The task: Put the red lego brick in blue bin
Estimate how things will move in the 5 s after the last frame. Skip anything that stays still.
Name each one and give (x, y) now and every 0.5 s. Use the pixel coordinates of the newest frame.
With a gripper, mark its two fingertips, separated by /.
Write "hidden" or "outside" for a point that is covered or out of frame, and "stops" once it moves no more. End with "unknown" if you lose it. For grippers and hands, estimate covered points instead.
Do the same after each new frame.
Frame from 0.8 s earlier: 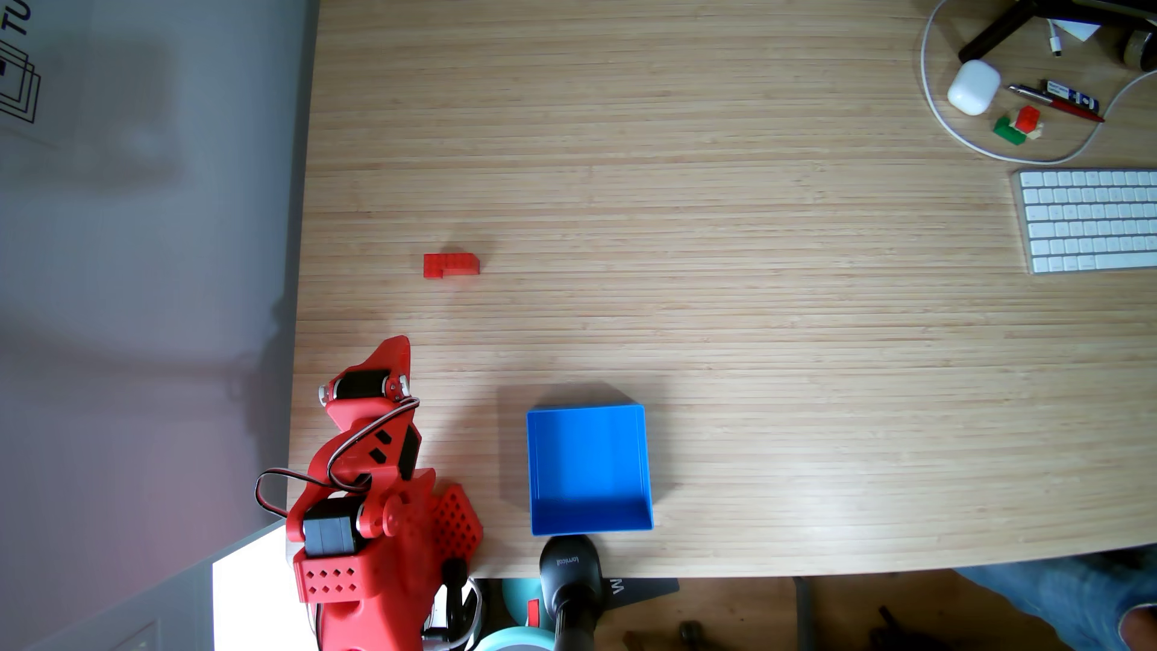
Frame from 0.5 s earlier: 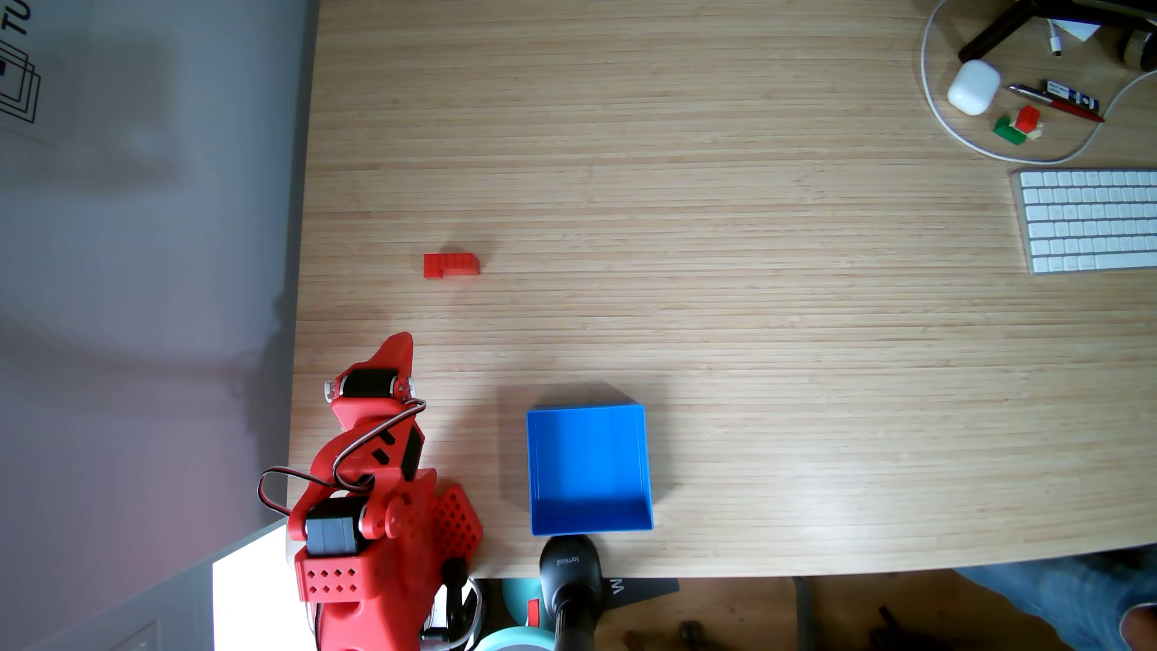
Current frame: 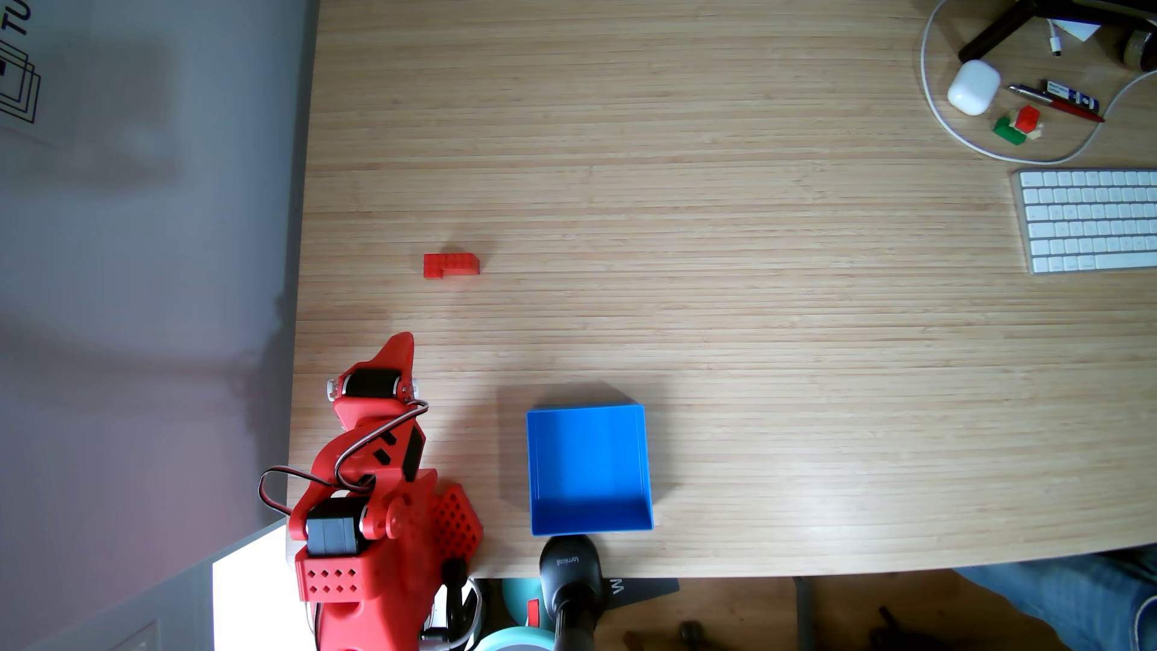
red robot gripper: (409, 333)/(403, 345) (409, 329)/(405, 342) (418, 317)/(418, 334) (428, 300)/(431, 322) (442, 266)/(439, 298) (444, 255)/(439, 297) (451, 251)/(444, 291) (455, 252)/(448, 283) (460, 256)/(454, 277) (486, 277)/(478, 296) (527, 322)/(516, 339)

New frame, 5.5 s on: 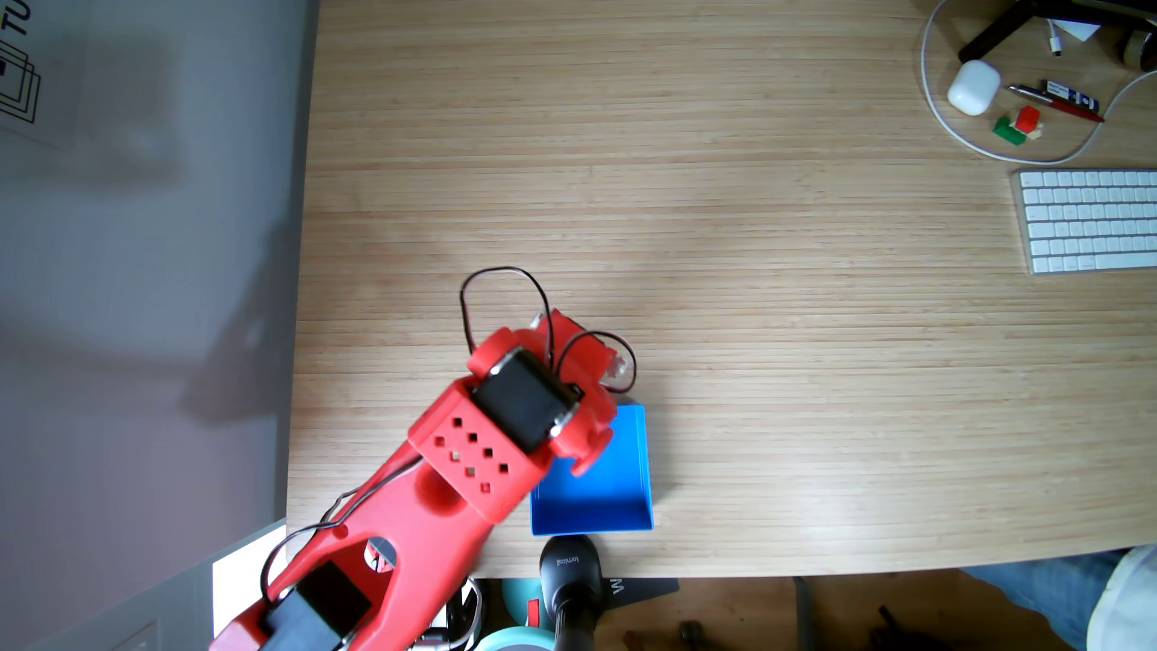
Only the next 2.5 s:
red robot gripper: (568, 367)/(553, 382) (595, 442)/(577, 456) (596, 468)/(578, 484) (593, 467)/(573, 486) stops

